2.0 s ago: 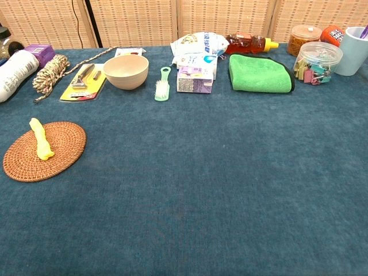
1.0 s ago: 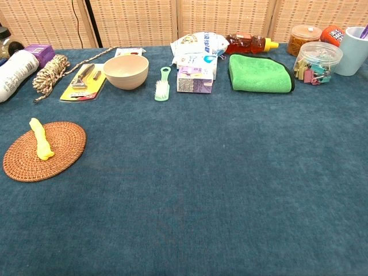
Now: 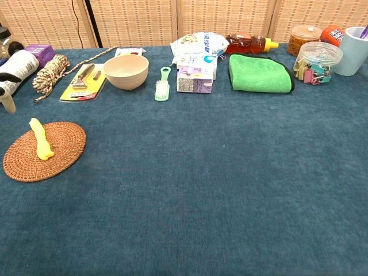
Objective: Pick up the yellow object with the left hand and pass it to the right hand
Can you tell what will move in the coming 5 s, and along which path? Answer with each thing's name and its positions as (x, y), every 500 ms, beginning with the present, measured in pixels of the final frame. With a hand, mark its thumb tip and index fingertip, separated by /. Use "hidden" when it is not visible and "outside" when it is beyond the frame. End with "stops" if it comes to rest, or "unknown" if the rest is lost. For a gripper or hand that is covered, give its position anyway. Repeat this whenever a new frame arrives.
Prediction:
yellow clay strip: (41, 140) (41, 140) (41, 140) (39, 142) (34, 145) (31, 147) (33, 139) (24, 105) (34, 69) (67, 50) (109, 34)
round woven coaster: (45, 151) (45, 151) (45, 151) (43, 153) (39, 156) stops
left hand: (0, 124)/(12, 111) (16, 131)/(33, 118) (30, 133)/(45, 122) (28, 136)/(40, 128) (25, 140)/(33, 132) (24, 141)/(32, 134) (27, 132)/(35, 126) (18, 99)/(26, 94) (29, 60)/(38, 56) (65, 36)/(74, 33) (109, 12)/(118, 10)

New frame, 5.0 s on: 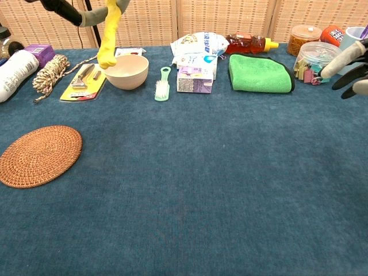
yellow clay strip: (109, 34) (149, 33) (172, 42) (189, 49) (199, 52) (202, 60) (205, 67) (207, 72) (208, 75) stops
left hand: (109, 12)/(118, 10) (151, 4)/(159, 3) (175, 14)/(184, 13) (192, 23)/(201, 22) (202, 27)/(212, 26) (205, 35)/(214, 35) (208, 40)/(217, 40) (210, 46)/(219, 46) (211, 48)/(221, 49) (211, 49)/(219, 49) (209, 47)/(217, 48)
right hand: (354, 87)/(323, 75) (298, 93)/(270, 89) (269, 85)/(243, 89) (240, 82)/(220, 88) (221, 87)/(204, 95) (209, 89)/(195, 96) (201, 92)/(192, 99) (200, 92)/(192, 100) (203, 94)/(194, 103) (206, 97)/(197, 106) (207, 101)/(199, 111)

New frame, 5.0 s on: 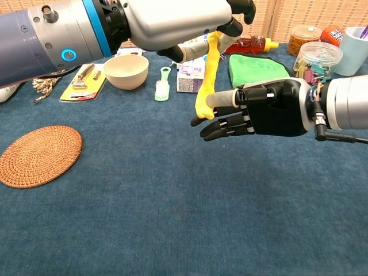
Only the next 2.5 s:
yellow clay strip: (209, 77) (207, 74) (207, 76) (217, 82) (225, 84) (232, 87)
left hand: (209, 47)/(218, 49) (202, 39)/(210, 39) (188, 17)/(196, 18) (165, 1)/(173, 1) outside outside
right hand: (207, 101)/(199, 110) (211, 105)/(201, 114) (217, 106)/(206, 115) (227, 105)/(217, 114) (236, 103)/(225, 112) (242, 104)/(232, 113)

